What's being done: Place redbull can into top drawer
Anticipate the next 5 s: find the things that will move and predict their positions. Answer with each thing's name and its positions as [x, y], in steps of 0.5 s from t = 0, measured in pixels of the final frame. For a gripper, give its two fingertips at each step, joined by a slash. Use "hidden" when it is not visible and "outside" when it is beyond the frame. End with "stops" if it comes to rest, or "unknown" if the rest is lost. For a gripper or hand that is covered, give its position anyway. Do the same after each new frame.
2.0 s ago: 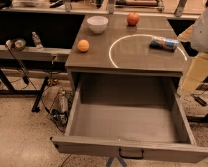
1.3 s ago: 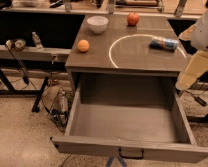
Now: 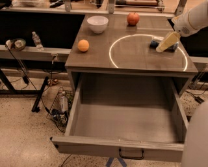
blue and silver Red Bull can: [164, 44] [164, 44] [164, 44] [164, 44] [162, 45] [160, 43] [154, 40] [148, 38] [145, 37] [153, 40] [160, 44]
robot gripper: [158, 50]/[172, 20] [154, 47]/[171, 20] [152, 49]/[167, 27] [152, 51]/[163, 34] [154, 49]/[158, 40] [153, 46]/[156, 37] [148, 45]/[151, 32] [142, 43]/[145, 30] [139, 42]/[141, 28] [146, 45]/[149, 31] [153, 48]/[157, 33]

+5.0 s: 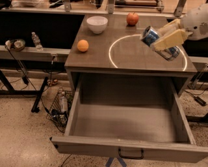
blue and silver Red Bull can: [160, 44] [150, 71] [140, 91] [136, 103] [134, 106] [134, 106] [133, 106] [135, 106] [132, 120] [131, 132] [130, 133]
robot gripper: [153, 48]/[157, 33] [142, 76]/[146, 60] [134, 97]/[136, 82] [131, 108]/[132, 95] [128, 110]/[130, 98] [128, 110]/[130, 98] [127, 110]/[130, 98] [130, 107]/[135, 94] [134, 111]/[141, 89] [141, 111]/[151, 84] [152, 101]/[163, 77]

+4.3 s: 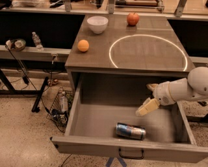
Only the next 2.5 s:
robot gripper: [137, 114]/[147, 86] [149, 104]/[159, 79] [160, 94]/[171, 73] [173, 81]/[183, 63] [187, 59]/[196, 48] [197, 45]/[204, 38]

